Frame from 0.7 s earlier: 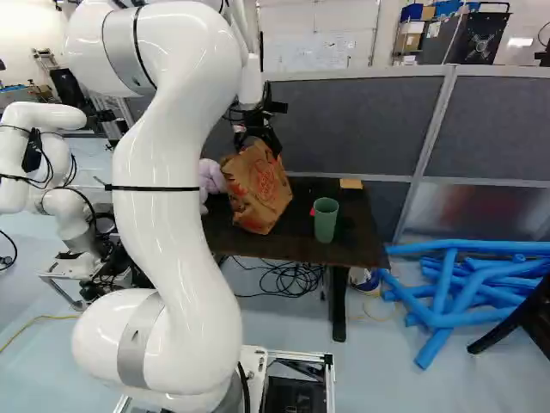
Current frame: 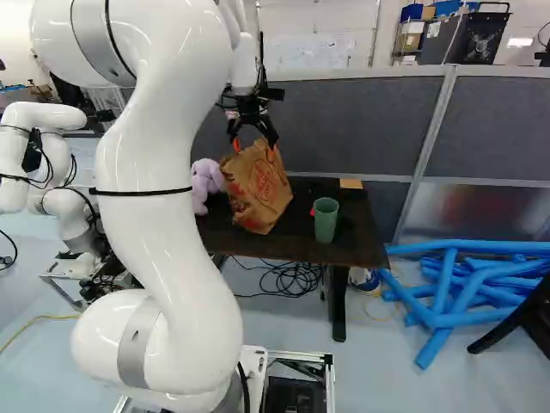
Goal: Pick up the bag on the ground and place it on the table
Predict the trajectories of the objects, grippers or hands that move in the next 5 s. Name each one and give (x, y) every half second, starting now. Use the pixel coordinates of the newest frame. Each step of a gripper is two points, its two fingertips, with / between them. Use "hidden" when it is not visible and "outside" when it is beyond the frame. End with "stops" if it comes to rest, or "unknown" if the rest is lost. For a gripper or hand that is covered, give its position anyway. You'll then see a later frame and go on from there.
black gripper with orange fingertips: (238, 152)/(272, 153) (233, 147)/(268, 149) (229, 144)/(266, 146) stops

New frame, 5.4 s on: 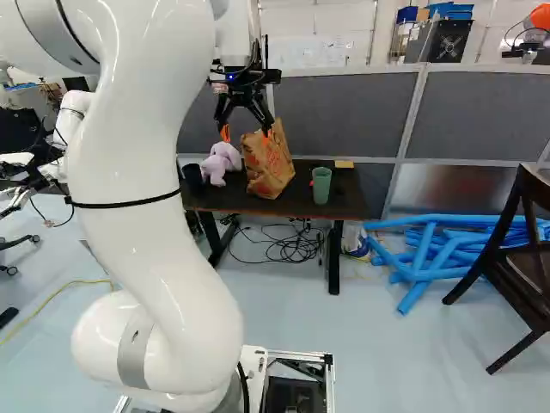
black gripper with orange fingertips: (227, 142)/(265, 145) (229, 145)/(266, 148) (231, 150)/(268, 154) (234, 155)/(270, 160) (237, 161)/(273, 167) (240, 169)/(276, 175) (240, 176)/(277, 180) (238, 181)/(276, 186) (235, 185)/(274, 191) (233, 188)/(272, 195) (231, 191)/(271, 200)

